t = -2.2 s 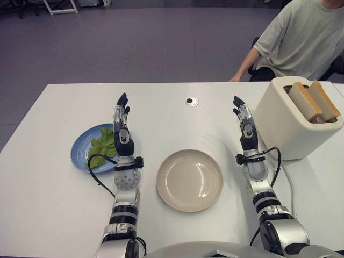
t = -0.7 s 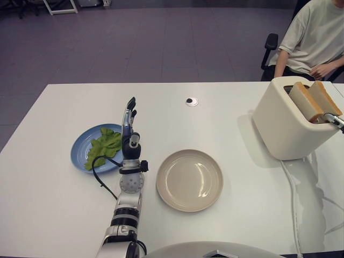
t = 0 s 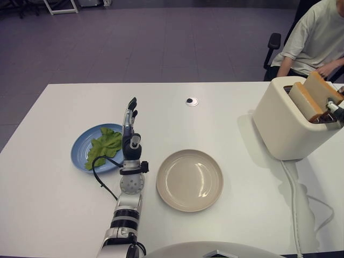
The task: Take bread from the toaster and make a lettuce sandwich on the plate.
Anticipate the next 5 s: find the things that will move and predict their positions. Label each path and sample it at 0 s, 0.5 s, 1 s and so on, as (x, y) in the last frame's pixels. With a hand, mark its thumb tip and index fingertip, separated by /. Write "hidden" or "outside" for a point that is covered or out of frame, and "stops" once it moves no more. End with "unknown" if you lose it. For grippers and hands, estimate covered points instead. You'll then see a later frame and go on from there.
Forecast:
white bread slice: (320, 96) (315, 40) (202, 164) (187, 187) (188, 187) (188, 187) (188, 187) (187, 187) (176, 189) (168, 190) (168, 190)
green lettuce leaf: (104, 147) (104, 147) (104, 147) (104, 147) (105, 146) (100, 145) (135, 143) (177, 164) (181, 184) (173, 189) (173, 189)
beige plate: (190, 180) (190, 180) (188, 184) (187, 187) (188, 188) (188, 188) (188, 188) (187, 188) (175, 190) (168, 191) (168, 191)
blue plate: (102, 148) (102, 148) (102, 148) (102, 148) (102, 148) (95, 147) stops
left robot hand: (137, 136)/(135, 98) (135, 134)/(133, 98) (135, 127)/(133, 87) (104, 128)/(85, 75) (105, 149)/(86, 118) (97, 146)/(94, 138) (133, 133)/(135, 114) (178, 150)/(185, 129) (183, 185)/(195, 154) (166, 193)/(178, 151) (155, 186)/(159, 141)
right robot hand: (328, 102)/(340, 90) outside (215, 153)/(219, 140) (206, 175)/(201, 150) (219, 167)/(209, 126) (221, 164)/(210, 123) (232, 157)/(222, 116) (263, 142)/(257, 97) (283, 133)/(280, 86) (291, 129)/(293, 87) (302, 119)/(308, 89)

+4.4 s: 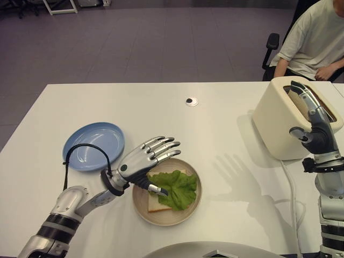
white bread slice: (168, 190) (168, 190) (168, 190) (168, 190) (168, 190) (169, 191) (177, 197) (181, 189) (185, 176) (185, 168) (179, 168)
white bread slice: (303, 105) (306, 103) (310, 101) (277, 119) (206, 161) (169, 183) (178, 198) (183, 191) (189, 172) (191, 162) (185, 163)
green lettuce leaf: (173, 189) (173, 189) (173, 189) (173, 189) (173, 189) (173, 190) (182, 197) (185, 188) (188, 174) (188, 167) (183, 167)
beige plate: (168, 191) (168, 191) (168, 191) (168, 191) (168, 191) (168, 192) (176, 198) (181, 190) (184, 176) (183, 169) (178, 168)
left robot hand: (167, 193)/(181, 152) (156, 187)/(162, 142) (146, 180)/(142, 132) (133, 171)/(125, 119) (122, 163)/(114, 105) (146, 186)/(155, 122) (154, 210)/(160, 195) (137, 206)/(151, 170) (131, 207)/(154, 153) (150, 220)/(174, 175) (160, 212)/(178, 173)
right robot hand: (290, 131)/(291, 87) (300, 121)/(306, 89) (311, 111)/(321, 91) (285, 121)/(294, 107) (217, 152)/(220, 138) (177, 172)/(177, 159) (176, 180)/(175, 169) (182, 171)/(182, 161) (194, 155)/(196, 146) (207, 140)/(209, 127) (221, 128)/(222, 102)

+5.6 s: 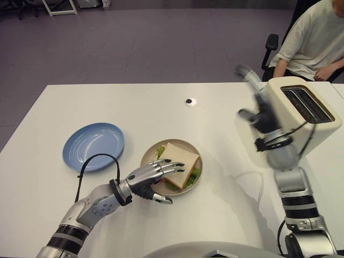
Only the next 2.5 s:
white bread slice: (171, 167) (169, 163) (171, 156) (181, 124) (181, 120) (181, 120)
white bread slice: (177, 166) (174, 161) (176, 153) (185, 119) (185, 116) (185, 116)
green lettuce leaf: (177, 167) (175, 163) (176, 155) (185, 122) (184, 118) (184, 118)
beige plate: (171, 167) (170, 164) (172, 156) (181, 124) (181, 121) (181, 121)
left robot hand: (172, 203)/(184, 170) (163, 200)/(171, 178) (161, 194)/(165, 188) (183, 168)/(194, 150) (161, 160)/(177, 120) (143, 138)/(147, 96)
right robot hand: (240, 112)/(238, 70) (232, 165)/(226, 134) (205, 209)/(199, 204) (208, 140)/(205, 135) (231, 125)/(224, 106) (244, 138)/(234, 98)

